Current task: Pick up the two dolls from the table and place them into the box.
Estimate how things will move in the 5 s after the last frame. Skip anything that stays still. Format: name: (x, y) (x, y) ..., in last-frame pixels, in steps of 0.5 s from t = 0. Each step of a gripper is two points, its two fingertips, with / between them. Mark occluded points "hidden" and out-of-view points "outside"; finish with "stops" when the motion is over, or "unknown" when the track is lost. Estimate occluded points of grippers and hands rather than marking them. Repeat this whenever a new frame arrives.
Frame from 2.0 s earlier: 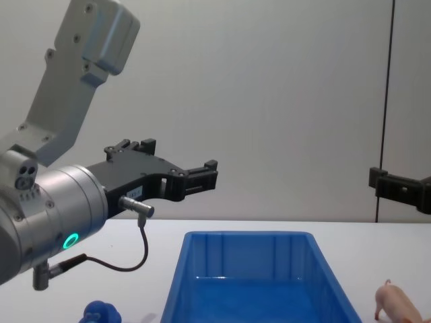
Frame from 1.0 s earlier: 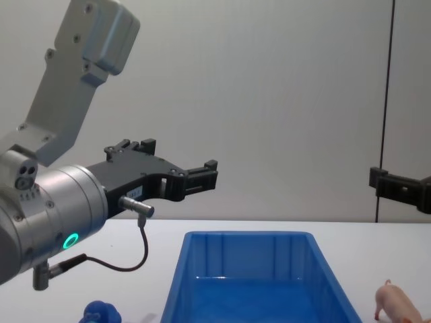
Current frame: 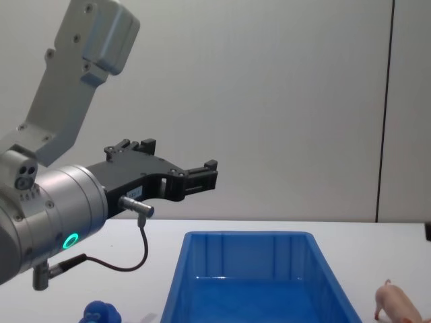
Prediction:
brown toy lion: hidden hidden hidden hidden (430, 288) (400, 261) (362, 227) (319, 253) (292, 309) (286, 318) (286, 318)
robot's right gripper: (427, 234)/outside outside outside outside outside outside (380, 188)/(402, 181) (315, 225)/(337, 215) (283, 247)/(327, 224) (330, 239)/(379, 216) (376, 277)/(425, 253)

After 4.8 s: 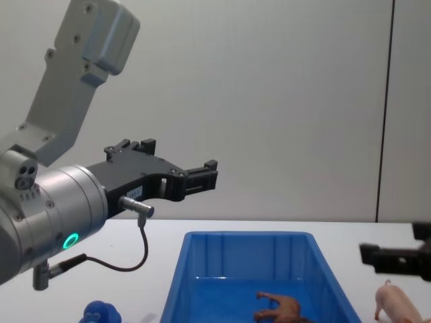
pink toy pig: (400, 309) (400, 309) (400, 309) (396, 283) (391, 251) (364, 221) (311, 244) (270, 305) (242, 311) stops
robot's left gripper: (150, 145)/(208, 165) (150, 145)/(208, 165) (150, 145)/(208, 165) (150, 145)/(208, 165) (150, 145)/(208, 165) (150, 145)/(208, 165) (150, 145)/(208, 165) (150, 145)/(208, 165) (150, 145)/(208, 165) (150, 146)/(207, 167) (123, 173)/(182, 196)
robot's right gripper: (361, 256)/(410, 233) (387, 311)/outside outside outside/(418, 319) (392, 291)/(412, 285) (365, 222)/(385, 217) (300, 233)/(321, 226) (261, 248)/(309, 231) (310, 226)/(362, 207) (358, 226)/(407, 205) (373, 226)/(421, 204)

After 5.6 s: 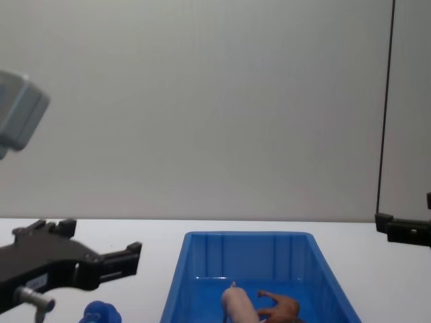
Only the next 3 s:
blue toy figure: (100, 319) (100, 319) (100, 319) (100, 319) (100, 318) (119, 278) (169, 234)
robot's left gripper: (71, 225)/(132, 247) (53, 260)/(109, 280) (60, 284)/(109, 304) (72, 303)/outside (89, 313)/outside (107, 283)/(126, 296) (165, 224)/(179, 236)

